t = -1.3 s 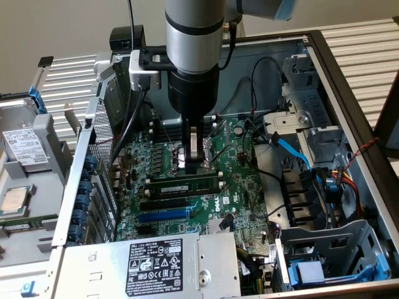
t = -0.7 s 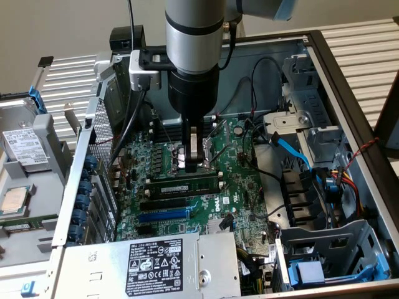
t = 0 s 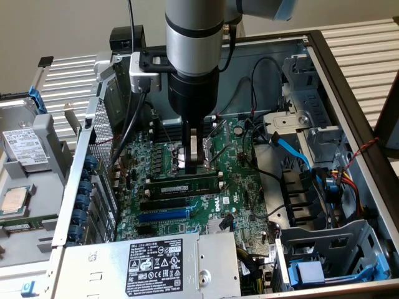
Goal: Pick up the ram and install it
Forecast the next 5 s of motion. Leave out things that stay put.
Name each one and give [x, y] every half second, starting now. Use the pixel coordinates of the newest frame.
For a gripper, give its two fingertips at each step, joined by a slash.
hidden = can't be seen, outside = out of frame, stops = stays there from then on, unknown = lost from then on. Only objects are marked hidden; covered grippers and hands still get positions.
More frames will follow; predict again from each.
black robot gripper: [191, 173]/[191, 169] [191, 177]/[191, 173] [192, 180]/[192, 177] [192, 182]/[192, 178] [192, 182]/[192, 178] [191, 176]/[191, 172] [190, 172]/[190, 168] stops

